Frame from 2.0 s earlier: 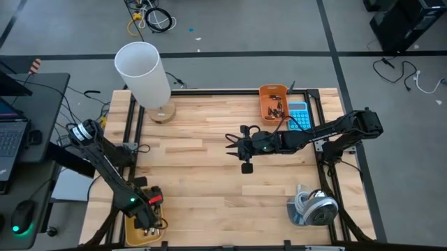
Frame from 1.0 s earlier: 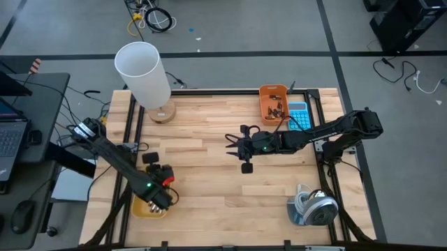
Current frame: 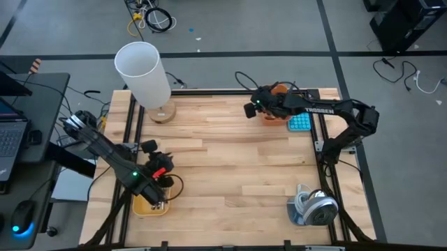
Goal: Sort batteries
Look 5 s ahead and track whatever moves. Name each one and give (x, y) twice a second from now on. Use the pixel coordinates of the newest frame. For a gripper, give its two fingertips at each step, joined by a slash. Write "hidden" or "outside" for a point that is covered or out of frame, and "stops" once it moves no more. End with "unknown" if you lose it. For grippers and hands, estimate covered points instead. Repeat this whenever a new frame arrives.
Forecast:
orange tray with black batteries: (274, 105) (274, 105) (270, 114) (253, 124) (240, 135) (236, 150) (237, 152) (228, 155) (218, 162) (216, 163) (212, 164)
robot's left gripper: (171, 153)/(172, 156) (172, 153)/(174, 156) (173, 153)/(175, 156) (174, 152)/(175, 156) (175, 152)/(176, 155) (175, 151)/(177, 154) (177, 151)/(178, 154) (177, 152)/(178, 155) (178, 153)/(180, 156) (195, 170)/(195, 174) (204, 182)/(204, 183)
robot's right gripper: (257, 102)/(257, 102) (266, 108)/(266, 108) (258, 124)/(258, 124) (243, 135)/(243, 135) (232, 153)/(232, 153) (236, 170)/(236, 170) (259, 140)/(259, 140) (244, 152)/(244, 152) (232, 164)/(232, 164) (236, 157)/(236, 157) (231, 172)/(231, 172)

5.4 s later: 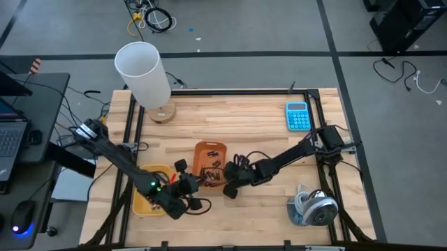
orange tray with black batteries: (209, 165) (209, 165) (209, 166) (210, 167) (210, 169) (208, 174) (204, 180) (201, 185) (196, 188) (193, 189) (191, 190)
robot's left gripper: (207, 176)/(207, 176) (203, 181)/(203, 181) (201, 186)/(201, 186) (199, 184)/(199, 184) (199, 183)/(199, 183) (202, 193)/(202, 193) (195, 207)/(195, 207) (195, 206)/(195, 206) (191, 197)/(191, 197) stops
robot's right gripper: (225, 176)/(225, 176) (233, 174)/(233, 174) (231, 175)/(231, 175) (231, 176)/(231, 176) (230, 175)/(230, 175) (230, 172)/(230, 172) (228, 170)/(228, 170) (221, 179)/(221, 179) (213, 182)/(213, 182) (210, 185)/(210, 185) (209, 187)/(209, 187)

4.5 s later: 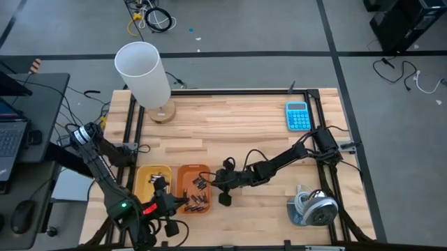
robot's left gripper: (189, 199)/(189, 199) (189, 198)/(189, 198) (183, 210)/(183, 210) (177, 219)/(177, 219) (178, 215)/(178, 215) (174, 211)/(174, 211) (174, 216)/(174, 216) (177, 211)/(177, 211) (179, 203)/(179, 203) (178, 207)/(178, 207) (179, 208)/(179, 208)
robot's right gripper: (210, 185)/(210, 185) (209, 187)/(209, 187) (208, 192)/(208, 192) (212, 195)/(212, 195) (209, 189)/(209, 189) (207, 185)/(207, 185) stops

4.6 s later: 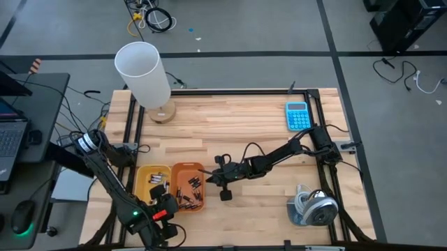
robot's left gripper: (178, 208)/(178, 208) (178, 208)/(178, 208) (178, 209)/(178, 209) (180, 207)/(180, 207) (189, 189)/(189, 189) (192, 174)/(192, 174) (194, 190)/(194, 190) (192, 179)/(192, 179) (206, 169)/(206, 169) (181, 158)/(181, 158) (176, 152)/(176, 152)
robot's right gripper: (206, 182)/(206, 182) (206, 182)/(206, 182) (206, 183)/(206, 183) (208, 174)/(208, 174) (205, 157)/(205, 157) (208, 152)/(208, 152) (224, 148)/(224, 148) (222, 145)/(222, 145) (227, 139)/(227, 139) (255, 135)/(255, 135) (275, 130)/(275, 130)

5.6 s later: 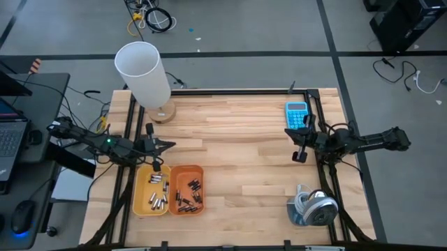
robot's left gripper: (176, 144)/(176, 144) (147, 107)/(147, 107) (149, 109)/(149, 109) (159, 117)/(159, 117) (158, 122)/(158, 122) (160, 124)/(160, 124) (162, 126)/(162, 126) (163, 128)/(164, 129) (168, 133)/(168, 133) (171, 137)/(172, 137) (172, 138)/(172, 138)
robot's right gripper: (284, 130)/(284, 130) (285, 132)/(285, 132) (285, 132)/(285, 132) (287, 127)/(287, 127) (286, 131)/(286, 131) (290, 139)/(290, 139) (279, 142)/(279, 142) stops

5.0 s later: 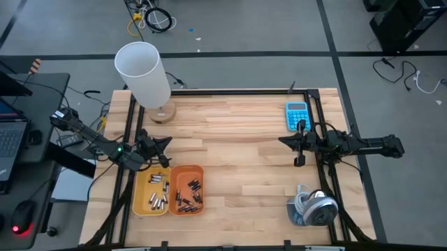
robot's left gripper: (172, 138)/(172, 138) (172, 138)/(172, 139) (171, 127)/(171, 127) (172, 130)/(172, 131) stops

